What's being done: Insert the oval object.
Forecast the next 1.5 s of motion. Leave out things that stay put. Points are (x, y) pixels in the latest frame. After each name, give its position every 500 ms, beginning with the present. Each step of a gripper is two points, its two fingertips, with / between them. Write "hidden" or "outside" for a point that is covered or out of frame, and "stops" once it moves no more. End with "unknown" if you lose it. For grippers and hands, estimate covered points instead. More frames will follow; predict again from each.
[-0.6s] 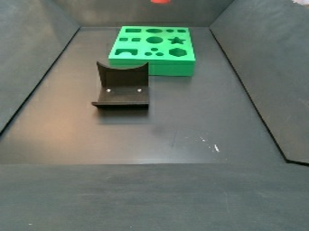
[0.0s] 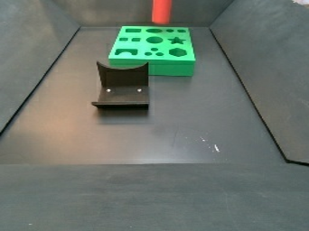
red oval peg: (162, 11) (157, 16) (154, 16) (154, 16)
robot gripper: outside outside (145, 2)/(164, 4) (144, 12)/(164, 14)

